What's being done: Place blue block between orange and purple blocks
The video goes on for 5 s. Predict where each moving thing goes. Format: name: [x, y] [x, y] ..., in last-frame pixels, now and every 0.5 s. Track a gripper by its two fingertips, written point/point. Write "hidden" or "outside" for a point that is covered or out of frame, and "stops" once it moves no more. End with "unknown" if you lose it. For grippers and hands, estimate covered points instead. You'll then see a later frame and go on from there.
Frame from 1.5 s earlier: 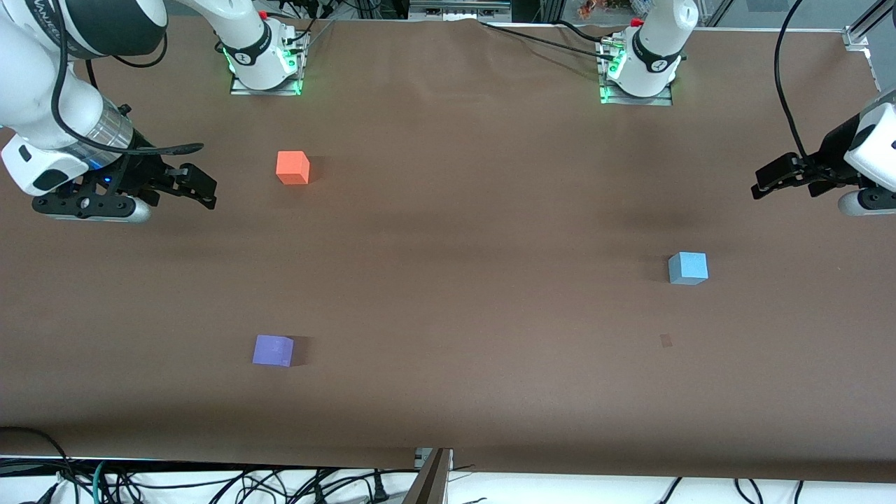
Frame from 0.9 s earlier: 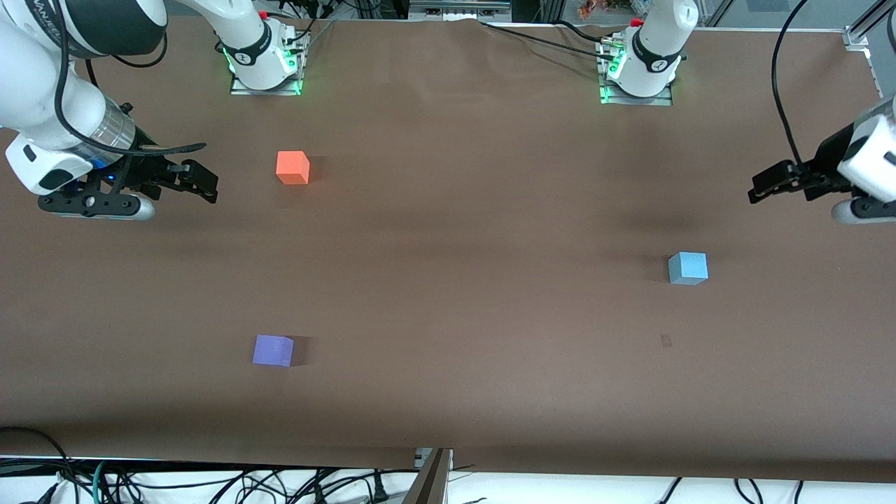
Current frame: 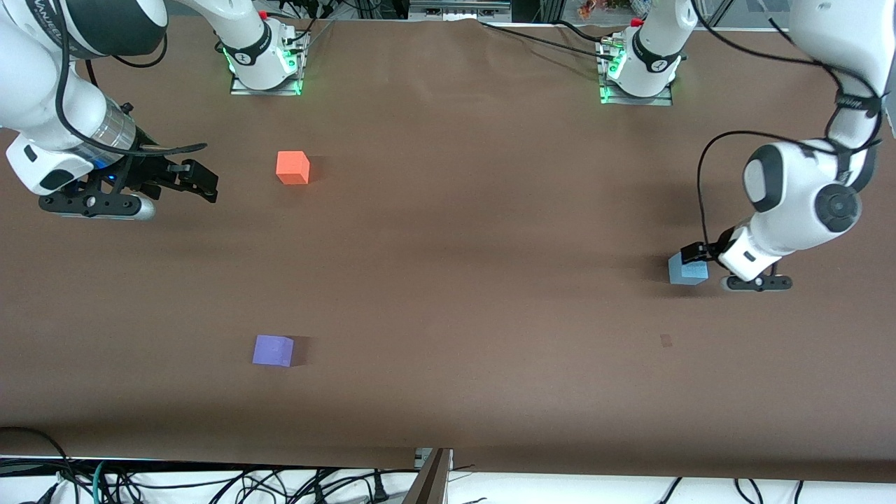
robot's left gripper: [684, 260]/[722, 260] [681, 262]/[719, 262] [681, 262]/[719, 262] [679, 262]/[716, 262] [671, 272]/[707, 272] [673, 272]/[700, 273] [675, 278]/[698, 278] [626, 283]/[649, 284] [498, 265]/[521, 263] [445, 256]/[467, 256] [450, 265]/[473, 264]

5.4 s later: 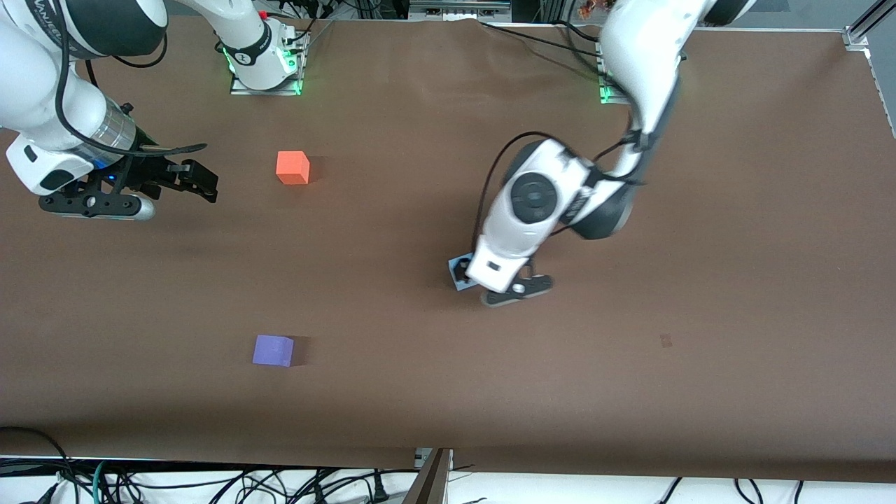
robot's left gripper: [465, 277]/[504, 267] [573, 278]/[617, 266] [717, 228]/[766, 224] [759, 191]/[811, 186] [757, 195]/[808, 190] [767, 204]/[819, 198] stops
robot's right gripper: [161, 196]/[213, 198] [181, 207]/[232, 209] [291, 251]/[335, 245] [415, 256]/[453, 251] [450, 263]/[487, 255] [447, 267]/[483, 257] [451, 268]/[488, 259] [451, 270]/[487, 260] [453, 272]/[488, 262] [439, 283]/[460, 277] [311, 297]/[335, 291]

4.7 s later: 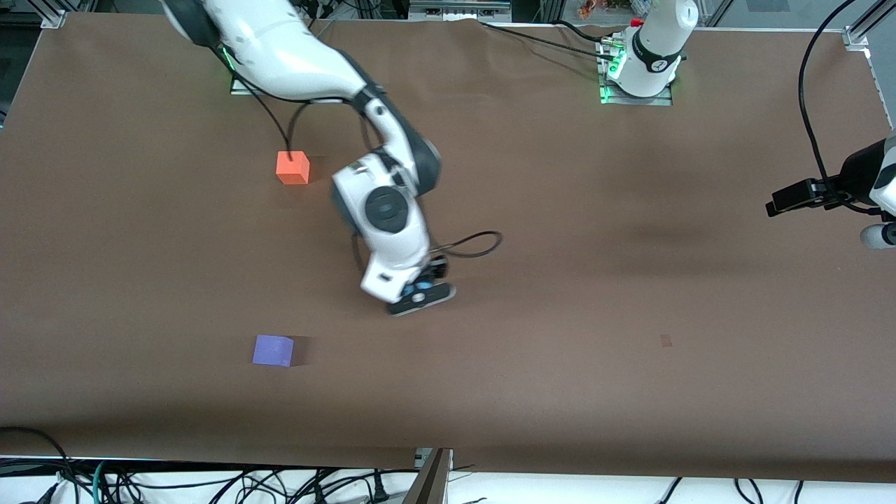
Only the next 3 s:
robot's right gripper: [407, 291]/[429, 284] [279, 290]/[302, 285] [255, 262]/[277, 260] [276, 254]/[297, 255] [278, 253]/[299, 254] [269, 252]/[305, 253] [256, 236]/[296, 238]

